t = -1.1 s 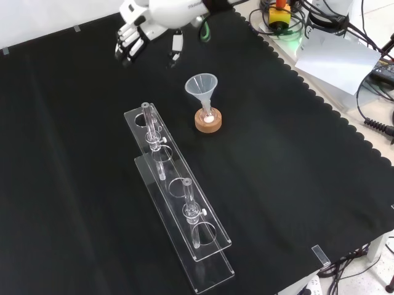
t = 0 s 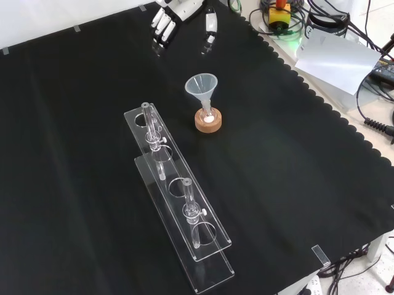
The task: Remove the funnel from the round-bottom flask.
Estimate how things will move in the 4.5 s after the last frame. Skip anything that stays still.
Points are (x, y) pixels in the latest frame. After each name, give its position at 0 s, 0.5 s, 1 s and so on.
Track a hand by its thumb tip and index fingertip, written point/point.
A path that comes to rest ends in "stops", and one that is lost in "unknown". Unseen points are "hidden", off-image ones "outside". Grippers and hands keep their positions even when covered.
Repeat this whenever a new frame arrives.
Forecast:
translucent plastic funnel: (202, 90) (202, 90) (202, 90) (202, 90) (202, 90) (202, 90) (202, 90) (202, 86) (204, 78) (204, 71)
white five-fingered robot hand: (204, 53)/(158, 53) (212, 63)/(159, 66) (219, 72)/(165, 79) (225, 74)/(172, 81) (227, 78)/(174, 86) (228, 84)/(175, 92) (228, 88)/(176, 97) (229, 87)/(179, 95) (229, 81)/(182, 86) (230, 76)/(185, 79)

